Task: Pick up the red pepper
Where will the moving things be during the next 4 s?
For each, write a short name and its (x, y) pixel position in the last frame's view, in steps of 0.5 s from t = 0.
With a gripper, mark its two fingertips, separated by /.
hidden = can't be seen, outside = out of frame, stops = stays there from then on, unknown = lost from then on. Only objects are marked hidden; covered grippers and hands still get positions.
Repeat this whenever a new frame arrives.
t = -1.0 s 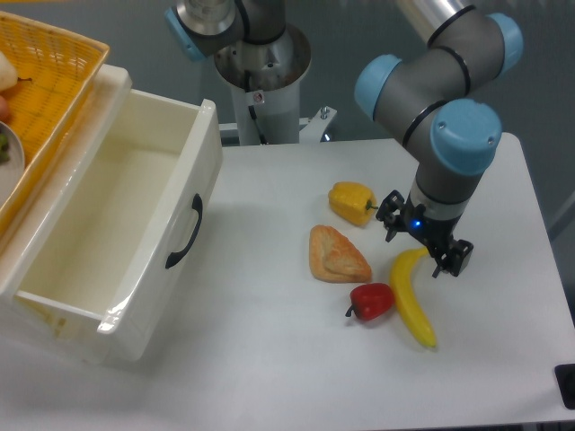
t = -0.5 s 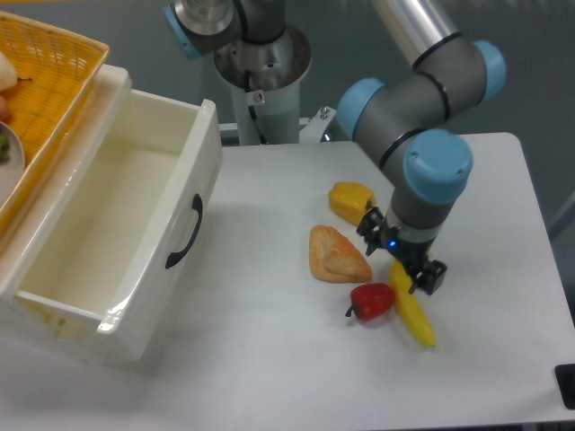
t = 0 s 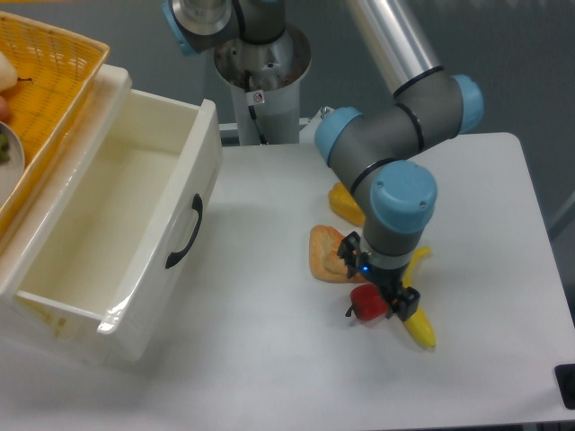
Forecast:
red pepper: (371, 302) (371, 302) (371, 302) (371, 302) (371, 302) (370, 303) (371, 302) (381, 291) (387, 277)
gripper: (385, 318)/(349, 281) (368, 322)/(340, 281) (384, 322)/(352, 285) (384, 322)/(351, 286) (382, 322)/(350, 286) (376, 319)/(351, 291) (369, 313)/(358, 300) (383, 298)/(374, 289) (390, 281)/(381, 271)

